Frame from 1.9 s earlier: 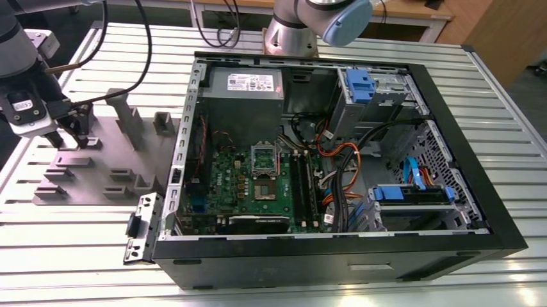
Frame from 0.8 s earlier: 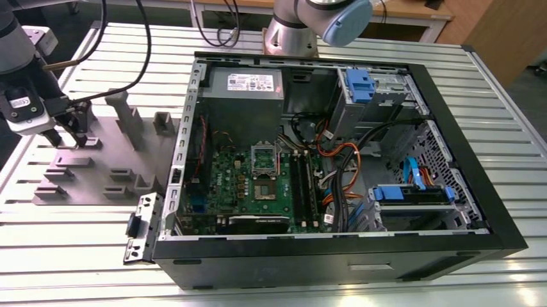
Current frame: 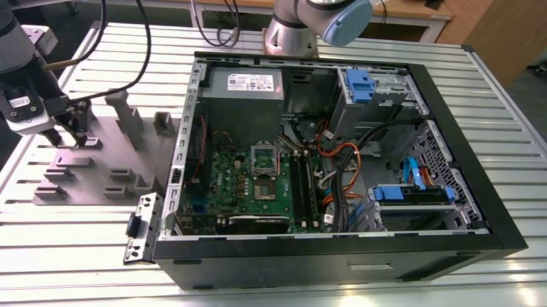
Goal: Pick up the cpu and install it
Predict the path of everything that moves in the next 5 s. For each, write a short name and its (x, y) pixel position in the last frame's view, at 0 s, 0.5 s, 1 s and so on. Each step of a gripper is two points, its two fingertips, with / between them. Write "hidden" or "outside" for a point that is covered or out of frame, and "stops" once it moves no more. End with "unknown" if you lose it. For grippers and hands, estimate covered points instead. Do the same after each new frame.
silver CPU chip: (69, 140) (68, 138) (67, 137) (66, 136) (65, 135) (64, 134) (63, 133) (62, 132) (61, 131) stops
gripper: (87, 147)/(65, 147) (86, 146)/(64, 146) (86, 145)/(63, 145) (85, 144)/(62, 144) (84, 143)/(61, 143) (83, 142)/(61, 142) (82, 141)/(60, 141) (81, 140)/(59, 140) (81, 139)/(58, 139) stops

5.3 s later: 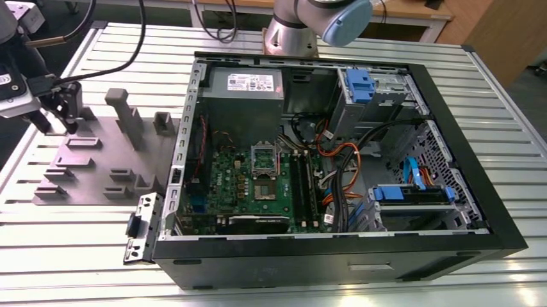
silver CPU chip: (57, 127) (56, 125) (55, 123) (53, 121) (52, 120) (50, 118) stops
gripper: (78, 135)/(54, 135) (76, 133)/(53, 133) (75, 132)/(51, 131) (73, 130)/(49, 130) (72, 128)/(48, 128) stops

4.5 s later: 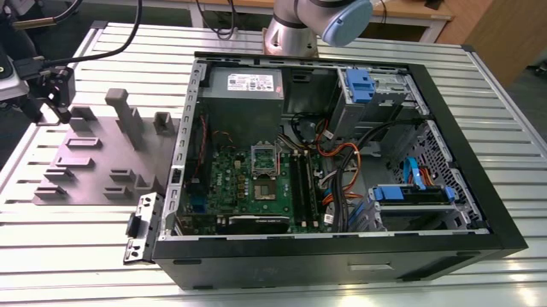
silver CPU chip: (50, 117) (48, 115) (47, 113) (44, 111) (42, 108) (39, 105) (37, 102) (34, 99) (33, 97) stops
gripper: (71, 126)/(46, 125) (70, 125)/(45, 125) (68, 123)/(43, 122) (66, 120)/(41, 120) (64, 117)/(39, 117) (62, 114)/(36, 114) (59, 111)/(33, 111) (57, 109)/(31, 108) (55, 106)/(29, 106) stops

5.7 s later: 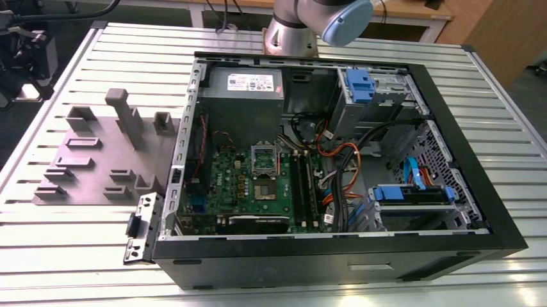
silver CPU chip: (29, 92) (26, 89) (22, 85) (19, 81) (16, 77) (12, 72) (9, 68) (5, 64) (2, 59) (0, 56) (0, 55)
gripper: (52, 102)/(25, 102) (50, 99)/(22, 98) (47, 95)/(19, 95) (44, 91)/(15, 91) (41, 88)/(12, 87) (37, 84)/(8, 83) (35, 80)/(5, 79) (31, 76)/(1, 75) (28, 71)/outside (24, 67)/outside (23, 65)/outside

